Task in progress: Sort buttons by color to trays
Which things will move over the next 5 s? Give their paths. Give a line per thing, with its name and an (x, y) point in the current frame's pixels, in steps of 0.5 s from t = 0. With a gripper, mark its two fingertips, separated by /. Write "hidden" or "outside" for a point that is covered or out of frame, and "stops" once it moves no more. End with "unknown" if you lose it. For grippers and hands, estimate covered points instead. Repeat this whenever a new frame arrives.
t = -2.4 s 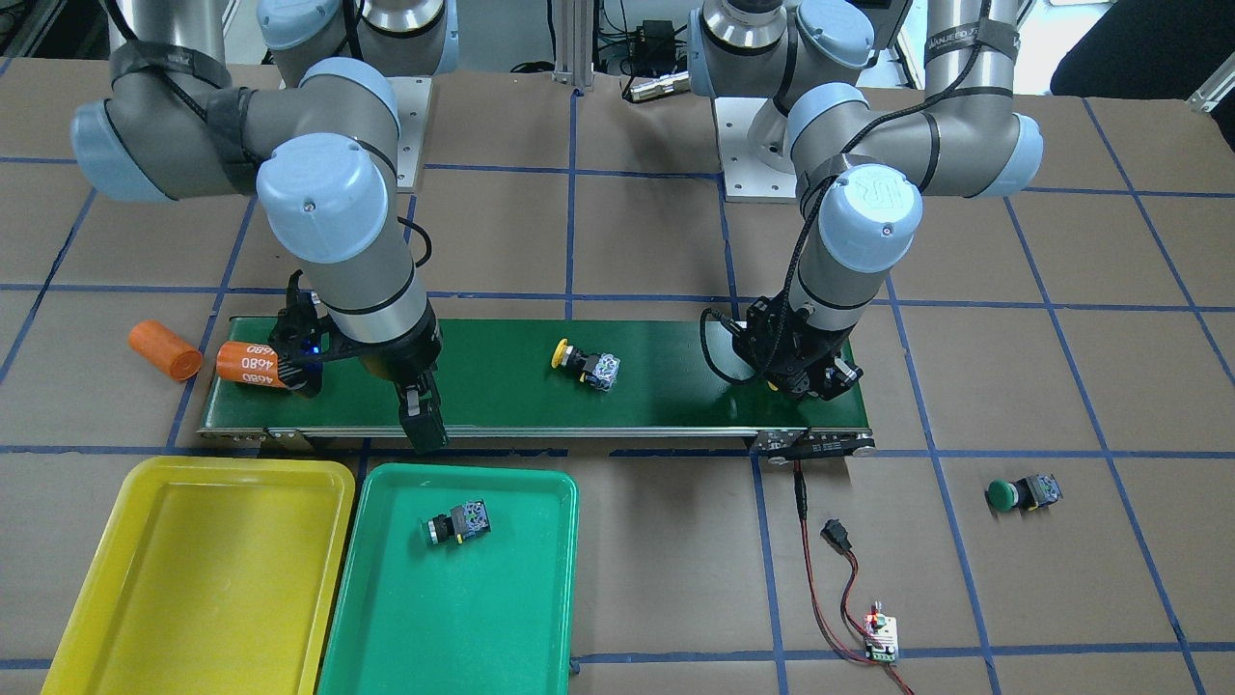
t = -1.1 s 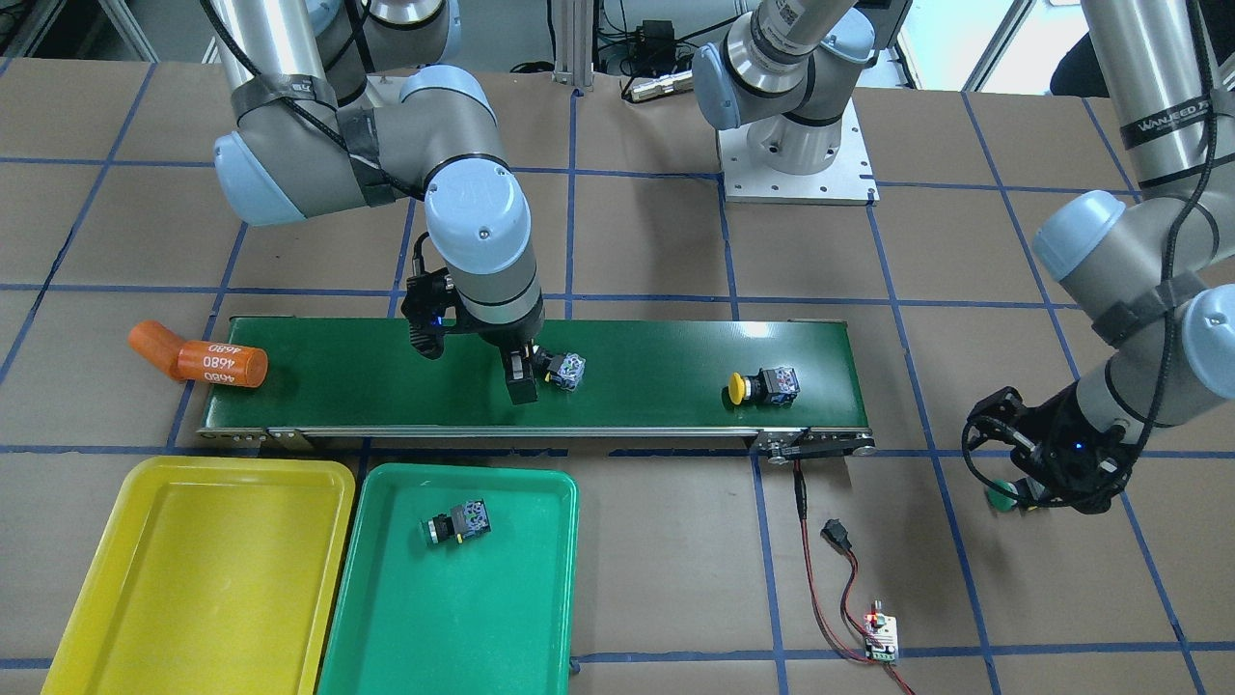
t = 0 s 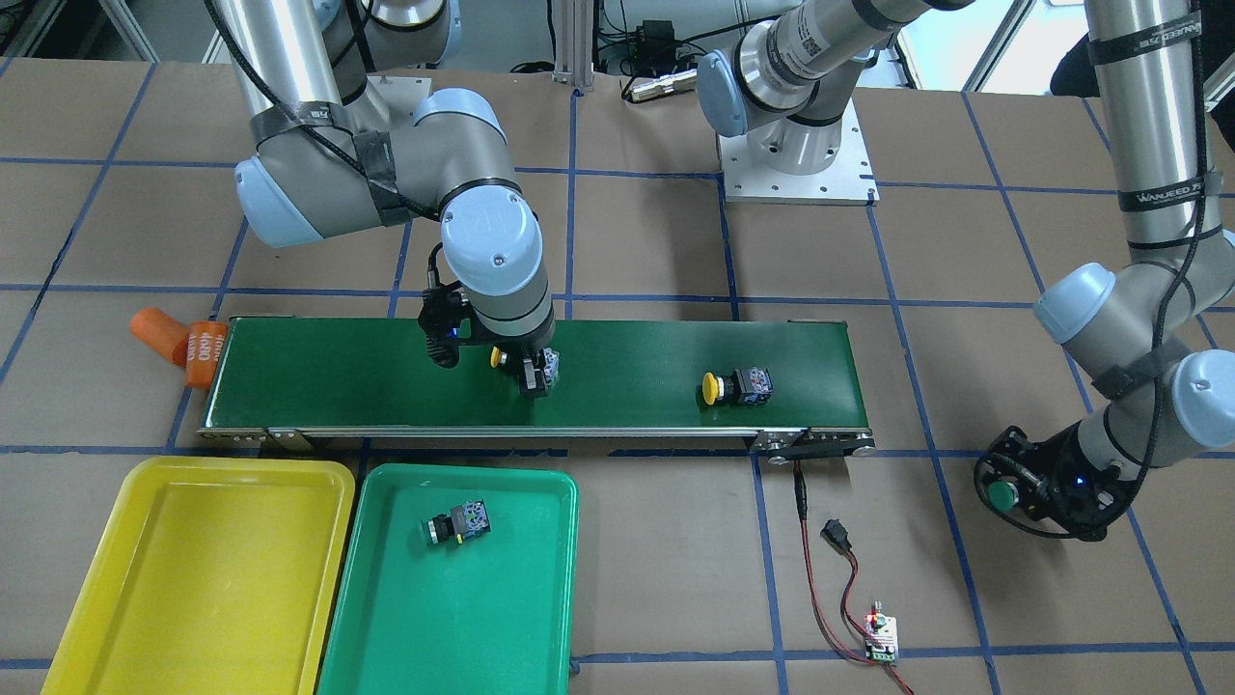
yellow push button: (525, 363) (511, 370) (467, 391) (398, 423) (308, 465) (296, 514) (291, 545) stops
yellow push button: (737, 386) (724, 388) (714, 388) (704, 388) (692, 388) (674, 388) (657, 387) (644, 386) (630, 386) (616, 386) (602, 386)
green push button: (1025, 494) (1023, 484) (977, 448) (928, 413) hidden hidden (773, 371) (760, 370) (748, 369) (734, 369) (721, 369)
robot's left gripper: (1036, 515)/(984, 476) (1029, 509)/(994, 483) (952, 452)/(919, 423) (870, 402)/(838, 372) (809, 387)/(779, 359) (807, 397)/(759, 351) (870, 393)/(804, 352) (929, 325)/(845, 315) (882, 268)/(789, 272) (904, 263)/(813, 270) (905, 263)/(815, 271)
robot's right gripper: (533, 388)/(526, 332) (527, 386)/(522, 357) (467, 421)/(467, 389) (340, 464)/(344, 430) (296, 498)/(301, 464) (292, 504)/(298, 452) (289, 494)/(297, 420) (332, 418)/(334, 344) (409, 359)/(404, 288) (413, 343)/(404, 273) (404, 330)/(397, 261)

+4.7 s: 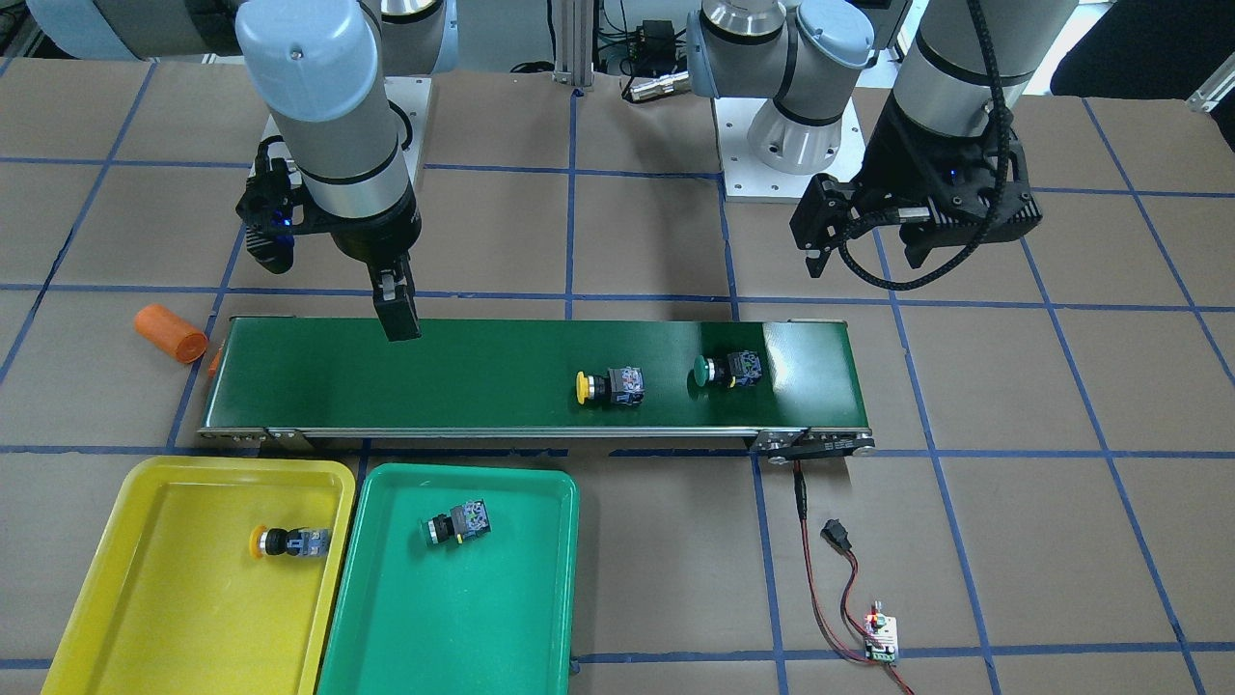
yellow push button: (610, 386) (596, 386) (583, 386) (570, 386) (553, 386) (540, 386) (527, 388) (514, 390) (501, 394) (482, 410) (394, 444)
green push button: (728, 369) (714, 369) (702, 369) (690, 369) (675, 369) (662, 369) (649, 369) (636, 369) (624, 369) (614, 369) (600, 369)
robot's right gripper: (409, 335)/(400, 265) (403, 330)/(395, 260) (410, 331)/(402, 261) (442, 337)/(437, 270) (470, 368)/(468, 304) (481, 417)/(482, 354) (491, 429)/(492, 366) (501, 422)/(501, 360) (502, 415)/(502, 381) (466, 435)/(467, 406) (314, 491)/(318, 460)

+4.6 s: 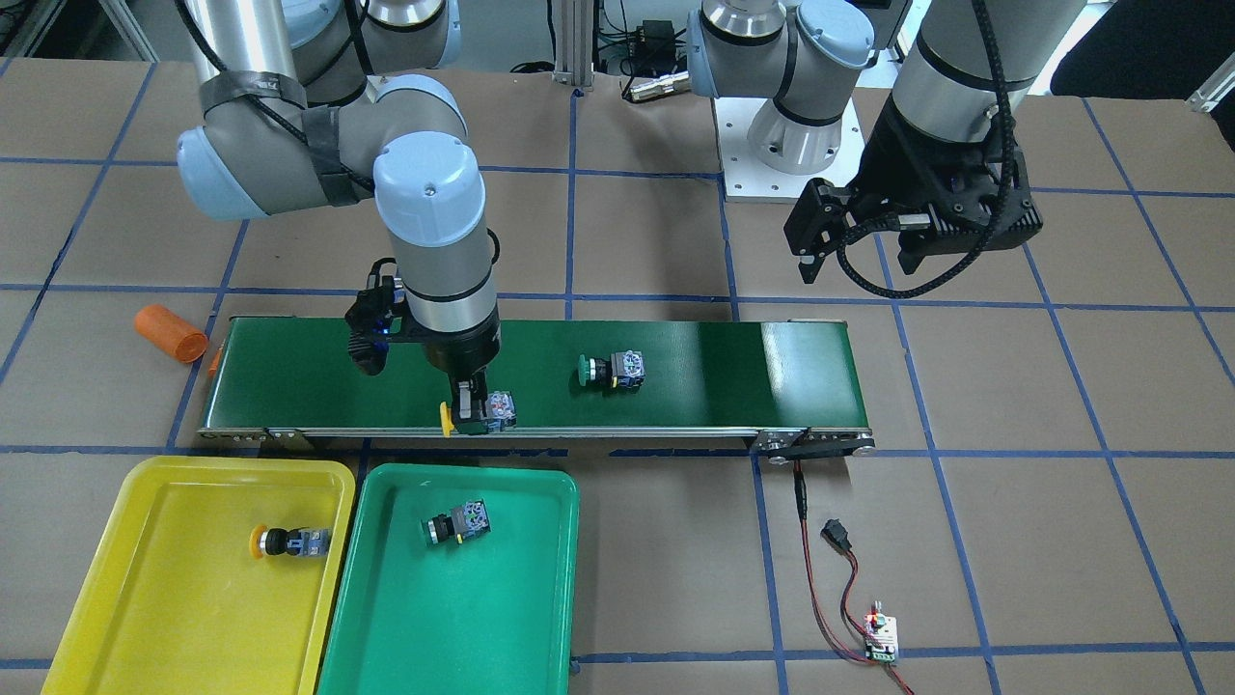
yellow push button: (479, 413) (374, 451) (269, 489) (222, 510) stops
green push button: (612, 369) (597, 369) (583, 369) (569, 369) (556, 369) (543, 369) (530, 369) (517, 369) (505, 381) (494, 398) (482, 415)
robot's right gripper: (443, 446)/(444, 416) (287, 501)/(292, 469) (211, 535)/(215, 500) (204, 538)/(211, 468) (317, 462)/(319, 388) (460, 399)/(459, 332) (487, 396)/(488, 331) (499, 399)/(499, 335) (502, 395)/(501, 347) (498, 395)/(497, 367) (464, 450)/(463, 420)

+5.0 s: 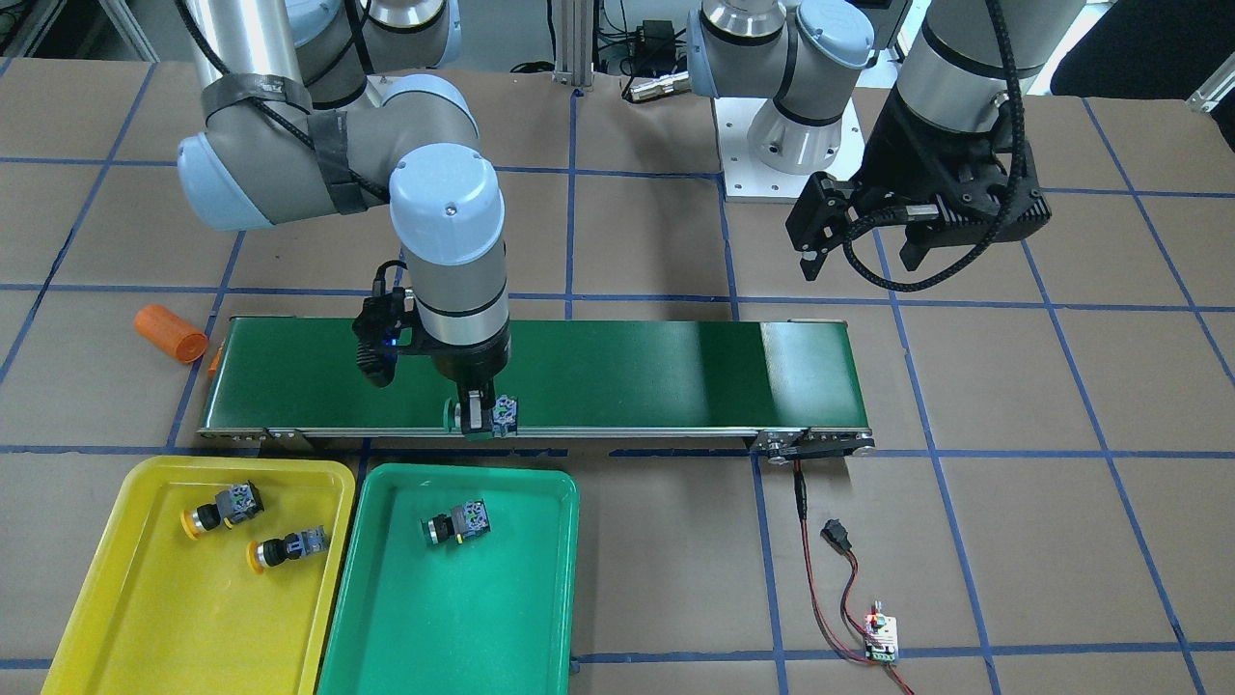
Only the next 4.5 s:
green push button: (482, 415) (452, 509) (450, 566) (455, 581) stops
robot's right gripper: (463, 451)/(463, 421) (434, 536)/(434, 505) (444, 576)/(443, 536) (442, 594)/(439, 521) (434, 518)/(408, 451) (426, 392)/(368, 342) (382, 260)/(296, 230) (373, 195)/(279, 189) (309, 205)/(217, 192) (316, 209)/(222, 194)

